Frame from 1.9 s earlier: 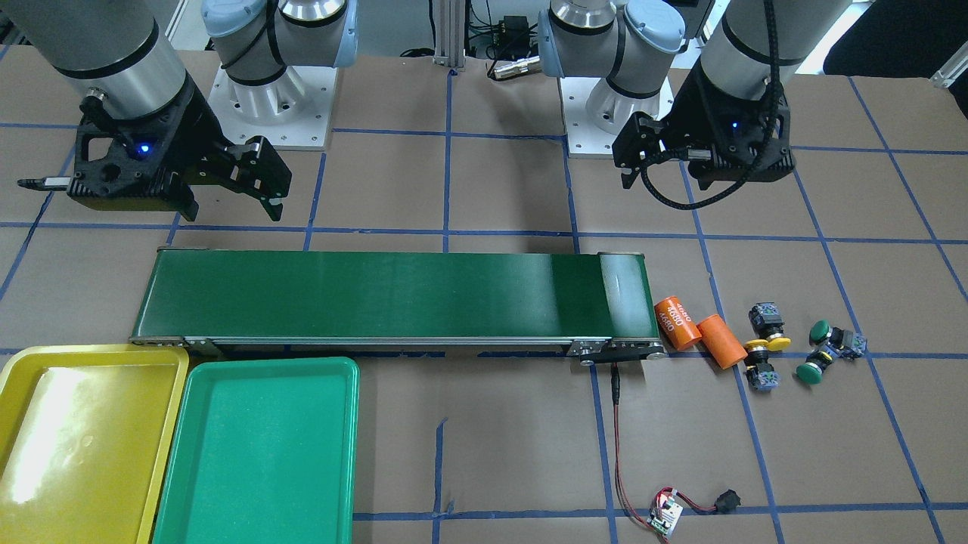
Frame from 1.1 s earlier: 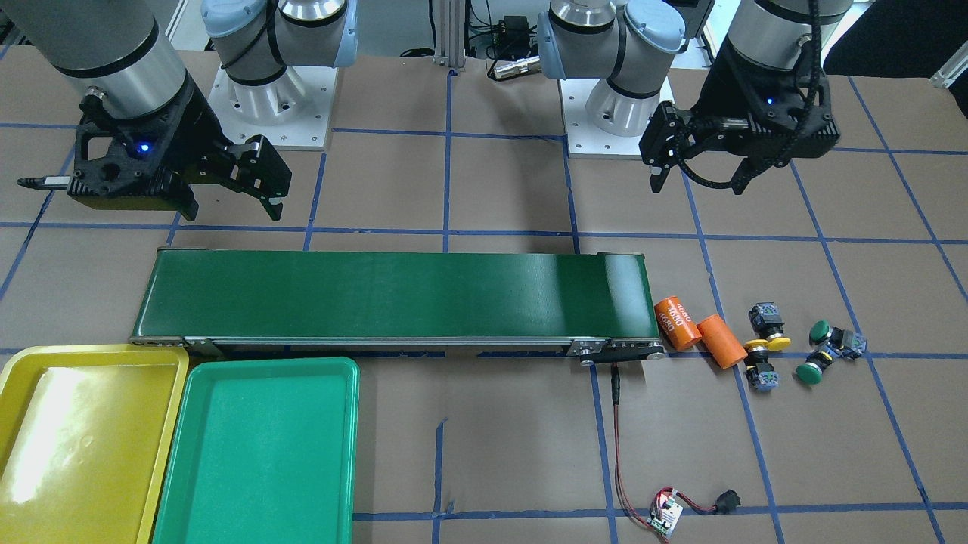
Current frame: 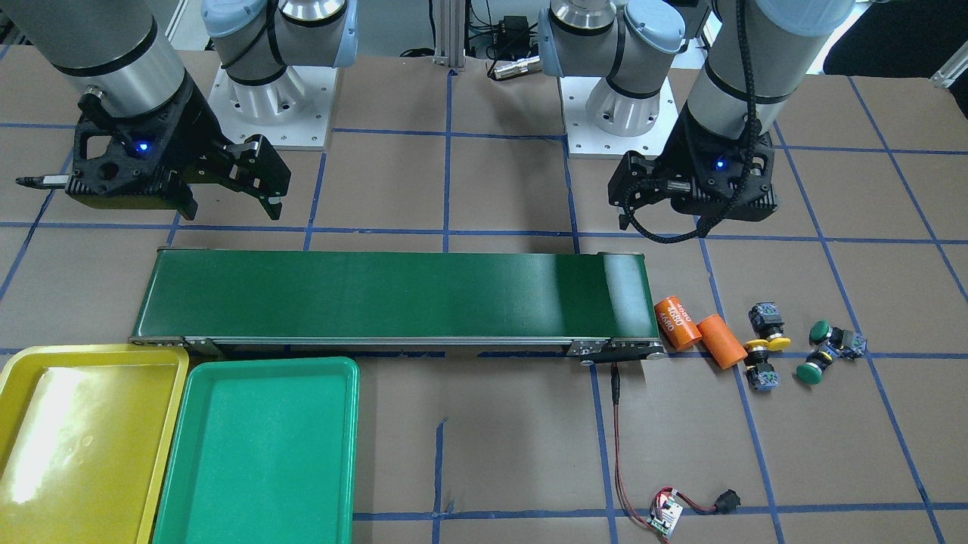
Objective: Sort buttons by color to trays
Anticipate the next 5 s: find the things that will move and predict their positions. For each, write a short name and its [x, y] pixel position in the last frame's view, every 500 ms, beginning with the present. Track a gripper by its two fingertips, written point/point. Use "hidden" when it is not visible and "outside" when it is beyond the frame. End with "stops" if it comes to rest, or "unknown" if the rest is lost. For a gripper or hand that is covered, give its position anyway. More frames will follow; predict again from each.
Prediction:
plain orange cylinder: [721, 342] [721, 342] [721, 342] [721, 342] [721, 342] [721, 342] [721, 342] [720, 340] [719, 338] [699, 328] [660, 311]
robot's left gripper: [697, 233]/[626, 225] [740, 222]/[666, 214] [762, 222]/[697, 236] [738, 263]/[687, 285] [756, 296]/[715, 323] [747, 306]/[710, 336] [737, 309]/[701, 338] [742, 345]/[706, 371] [738, 350]/[706, 371] [750, 350]/[727, 362] [747, 337]/[727, 355]

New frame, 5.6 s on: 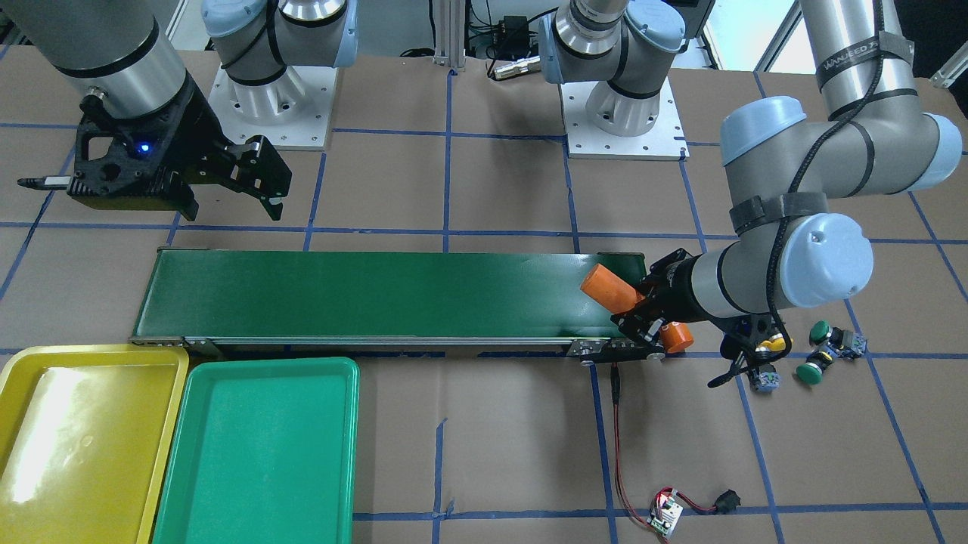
plain orange cylinder: [611, 289] [617, 283] [616, 285] [607, 288] [593, 289] [578, 291] [567, 291] [557, 290] [546, 290] [534, 290] [522, 290]
robot's left gripper: [629, 293]/[616, 319] [632, 279]/[621, 306] [640, 275]/[625, 310] [664, 273]/[641, 323] [734, 300]/[701, 336] [733, 329]/[693, 348] [726, 331]/[686, 348] [715, 336]/[676, 351] [710, 337]/[671, 351] [706, 337]/[670, 349] [714, 335]/[678, 348]

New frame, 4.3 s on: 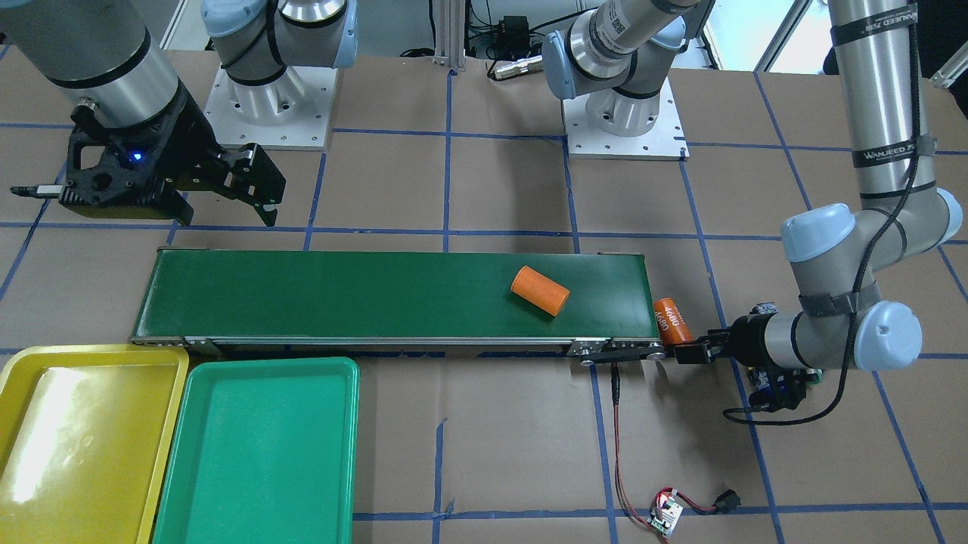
plain orange cylinder: [540, 290] [528, 290] [519, 290] [507, 290] [491, 290] [479, 290] [466, 290] [453, 290] [440, 290] [428, 290] [415, 289]
orange cylinder marked 4680: [673, 325] [677, 323] [679, 322] [678, 322] [680, 323] [703, 324] [715, 321] [686, 306] [630, 298] [606, 297] [594, 299]
robot's left gripper: [706, 337]/[668, 350] [709, 336]/[674, 349] [714, 329]/[679, 343] [710, 324]/[674, 339] [699, 320]/[666, 334] [695, 325]/[676, 332] [737, 325]/[717, 335] [694, 304]/[679, 323] [636, 292]/[624, 315] [612, 289]/[600, 312] [632, 285]/[611, 326]

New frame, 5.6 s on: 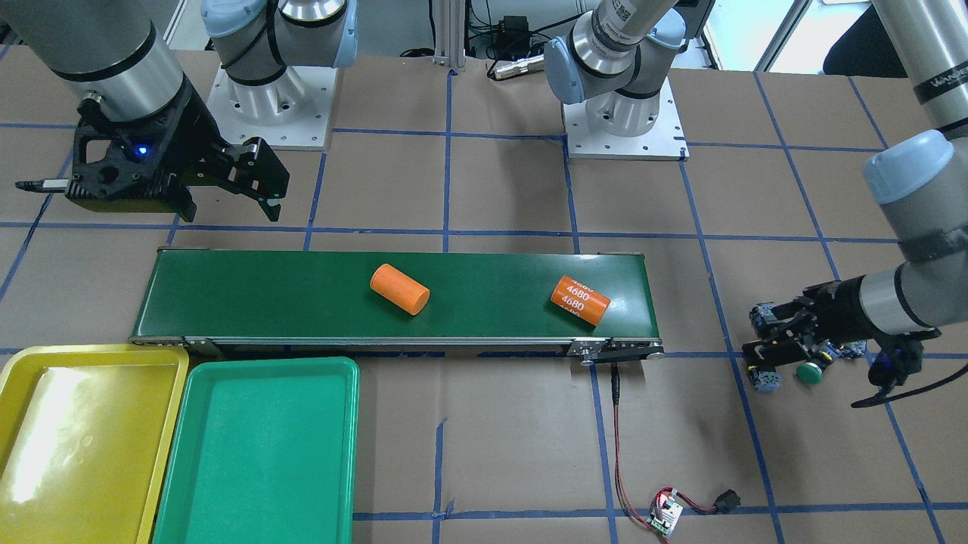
plain orange cylinder: [399, 289] [387, 289] [375, 289] [362, 289] [350, 289] [338, 289] [325, 289] [313, 289] [301, 289] [289, 288] [277, 287]
orange cylinder marked 4680: [579, 301] [569, 297] [559, 294] [547, 293] [536, 293] [524, 293] [513, 293] [501, 293] [490, 293] [479, 293] [468, 292]
yellow push button: [761, 366] [761, 366] [761, 366] [762, 365] [763, 365] [757, 357] [727, 337] [671, 316] [615, 295] [594, 293] [583, 296]
robot's left gripper: [768, 317]/[742, 351] [797, 359]/[756, 373] [793, 377]/[745, 376] [783, 381]/[738, 378] [772, 381]/[744, 380] [773, 376]/[751, 376] [739, 355]/[718, 360] [667, 320]/[646, 329] [625, 298]/[609, 313] [604, 291]/[594, 311] [616, 284]/[599, 321]

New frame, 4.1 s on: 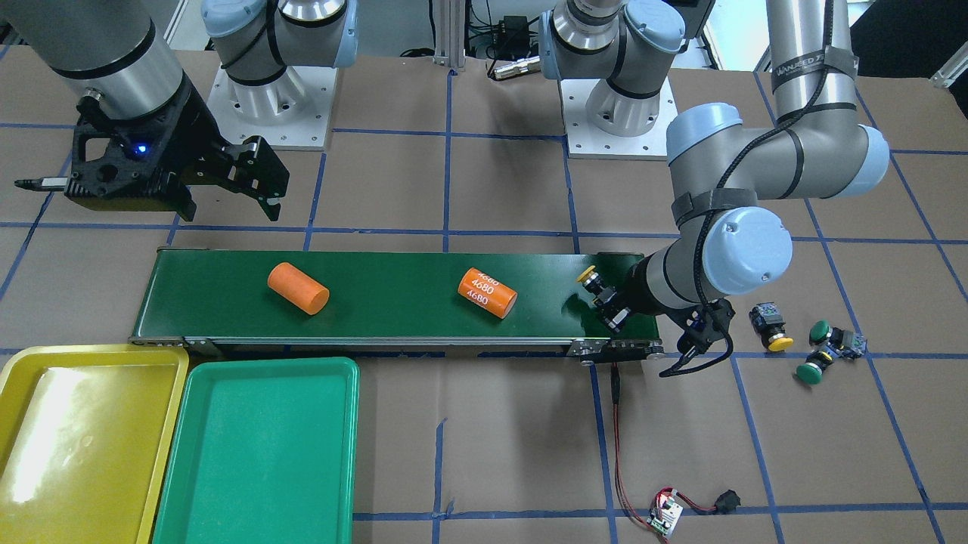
plain orange cylinder: [298, 289] [286, 288] [274, 287] [262, 287] [250, 287] [238, 287] [226, 287] [215, 286] [203, 285] [191, 285] [178, 284]
orange cylinder marked 4680: [487, 293] [476, 292] [465, 292] [453, 292] [441, 291] [430, 291] [419, 290] [407, 290] [395, 290] [384, 290] [372, 290]
yellow push button: [602, 290] [591, 293] [580, 296] [568, 296] [556, 296] [545, 295] [534, 295] [522, 295] [511, 295] [500, 295] [489, 295]
yellow push button: [770, 326] [770, 326] [770, 326] [770, 326] [770, 326] [770, 326] [770, 326] [765, 326] [729, 322] [694, 319] [657, 316]
robot's left gripper: [616, 295]/[602, 312] [604, 290]/[594, 311] [625, 281]/[604, 325] [713, 296]/[683, 336] [806, 304]/[766, 327] [814, 310]/[770, 319] [801, 316]/[758, 324] [792, 318]/[752, 324] [780, 326]/[760, 330] [744, 322]/[727, 333] [650, 307]/[637, 324]

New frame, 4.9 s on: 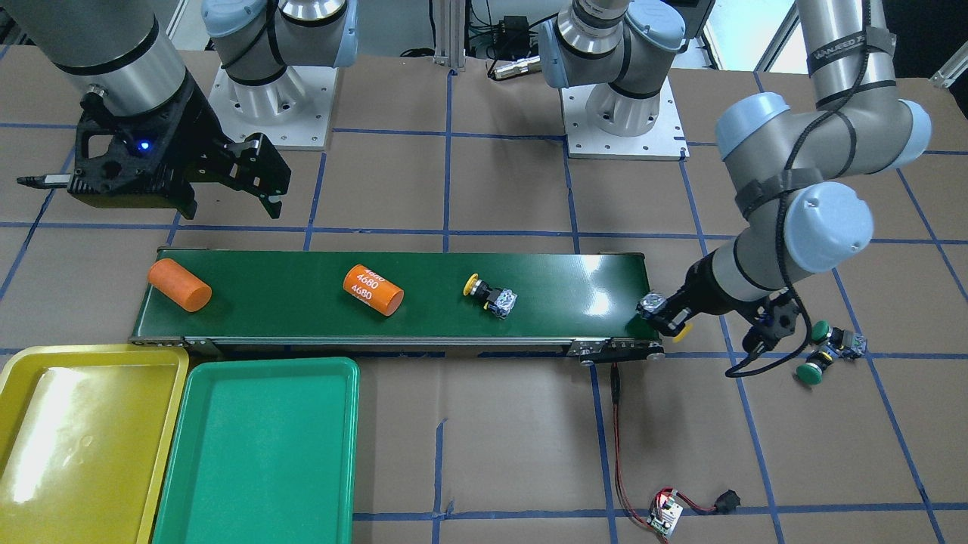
plain orange cylinder: [180, 284] [167, 284] [154, 284] [118, 292] [77, 301] [66, 281] [58, 257] [54, 243] stops
orange cylinder marked 4680: [374, 290] [361, 289] [349, 289] [336, 289] [324, 289] [312, 288] [300, 287] [291, 287] [280, 287] [268, 286] [256, 286]
yellow push button: [490, 295] [478, 295] [465, 295] [453, 295] [442, 295] [430, 295] [418, 295] [409, 295] [397, 295] [383, 295] [369, 295]
yellow push button: [662, 316] [614, 314] [565, 312] [546, 311] [535, 311] [524, 311] [512, 311] [503, 311] [491, 311] [477, 311] [463, 311]
green push button: [818, 361] [818, 361] [818, 361] [818, 361] [818, 361] [818, 361] [818, 361] [818, 361] [796, 351] [759, 334] [721, 317]
robot's left gripper: [664, 308]/[650, 324] [579, 301]/[567, 320] [570, 287]/[553, 318] [645, 297]/[620, 338] [794, 321]/[758, 343] [867, 344]/[816, 341] [865, 365]/[813, 344] [852, 375]/[803, 351] [830, 371]/[809, 360] [810, 360]/[792, 350] [728, 331]/[712, 318]
robot's right gripper: [274, 211]/[197, 212] [275, 211]/[197, 212] [276, 211]/[199, 212] [275, 211]/[198, 212] [275, 211]/[198, 212] [274, 211]/[197, 212] [269, 212]/[192, 212] [284, 200]/[210, 199] [297, 228]/[231, 212] [305, 238]/[241, 231] [311, 244]/[255, 260]

